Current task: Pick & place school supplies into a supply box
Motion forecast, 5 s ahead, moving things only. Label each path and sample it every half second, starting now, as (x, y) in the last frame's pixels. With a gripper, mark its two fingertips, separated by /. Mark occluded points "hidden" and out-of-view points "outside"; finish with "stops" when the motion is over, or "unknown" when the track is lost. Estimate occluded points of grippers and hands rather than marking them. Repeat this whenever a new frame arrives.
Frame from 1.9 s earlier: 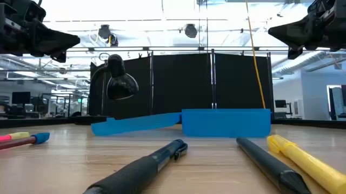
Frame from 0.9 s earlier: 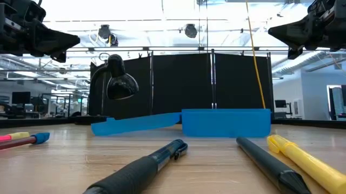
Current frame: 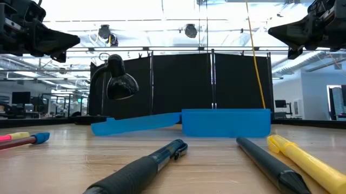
robot's left gripper: (79, 39)/(78, 38) (79, 39)/(78, 38) (79, 39)/(78, 38) (79, 39)/(78, 38) (79, 39)/(78, 38) (79, 39)/(78, 38) (79, 39)/(77, 38) (83, 43)/(82, 41) (95, 17)/(95, 14) (1, 30)/(4, 29) outside

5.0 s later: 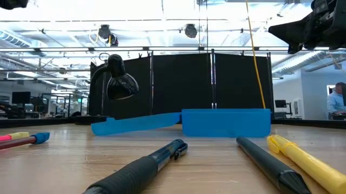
blue plastic supply box: (187, 123) (187, 123) (187, 123) (187, 123) (187, 123) (187, 123) (187, 123) (187, 123) (187, 123) (187, 123) (176, 121)
light grey pen: hidden hidden hidden hidden hidden hidden (6, 91) (79, 21) (170, 62) (200, 99) (199, 107)
robot's left gripper: outside outside/(1, 91) outside outside outside outside outside (118, 23)/(120, 21) (198, 53)/(199, 52) (203, 97)/(205, 96) (199, 109)/(201, 109)

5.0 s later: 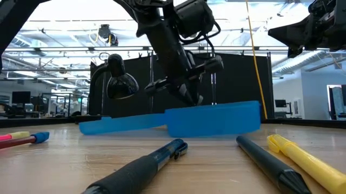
robot's left gripper: (199, 109)/(201, 109) (194, 113)/(207, 109) (210, 67)/(216, 63) (241, 77)/(241, 77) (254, 100)/(254, 100) (247, 114)/(248, 114) (258, 91)/(259, 91) outside (112, 52)/(112, 52) (112, 60)/(111, 60) (116, 63)/(116, 63)
robot's right gripper: (271, 40)/(271, 40) (271, 41)/(271, 41) (271, 42)/(271, 42) (271, 42)/(271, 42) (271, 44)/(271, 44) (271, 44)/(271, 44) (271, 45)/(271, 45) (271, 47)/(271, 47) (271, 57)/(271, 57) (270, 61)/(270, 61) (265, 26)/(265, 26)

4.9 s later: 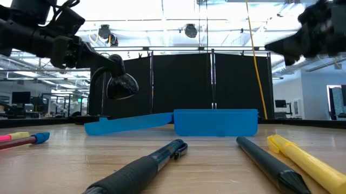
dark grey pen: hidden hidden hidden hidden hidden hidden hidden hidden hidden (232, 43) (216, 75)
robot's left gripper: (115, 62)/(115, 62) (117, 65)/(117, 65) (117, 66)/(117, 65) (116, 70)/(116, 70) stops
robot's right gripper: (268, 39)/(268, 39) (250, 18)/(250, 18) outside outside outside outside outside outside (310, 52)/(311, 53) (227, 43)/(228, 44) (213, 74)/(214, 75)

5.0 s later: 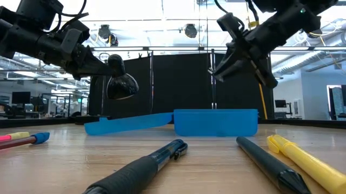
dark grey pen: (216, 75) (211, 87) (207, 100) (202, 113) hidden hidden hidden hidden hidden hidden hidden
robot's right gripper: (213, 74)/(214, 75) (202, 67)/(204, 68) (200, 101)/(202, 102) (200, 116)/(202, 117) (205, 126)/(207, 127) (197, 117)/(205, 120) (206, 38)/(210, 42) (243, 22)/(243, 23) (257, 29)/(257, 29) (269, 24)/(269, 24) (272, 39)/(272, 39)

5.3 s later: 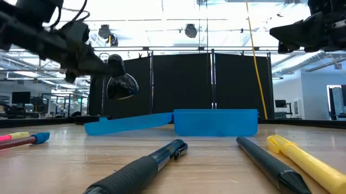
pink pencil with yellow eraser: (8, 137) (8, 137) (8, 137) (8, 137) (8, 137) (7, 138) (7, 130) (18, 100) (78, 51) (187, 59) (192, 92)
robot's left gripper: (114, 71)/(114, 70) (50, 58)/(51, 58) outside (12, 109)/(33, 112) (12, 111)/(27, 113) (6, 144)/(20, 146) (10, 154)/(13, 155) (40, 102)/(42, 102) (129, 64)/(132, 63) (202, 58)/(203, 57) (193, 86)/(195, 86)
robot's right gripper: (274, 39)/(274, 39) (273, 36)/(273, 36) (273, 36)/(273, 36) (273, 36)/(273, 36) (273, 36)/(273, 36) (273, 36)/(273, 36) (273, 35)/(273, 35) (276, 32)/(276, 32) stops

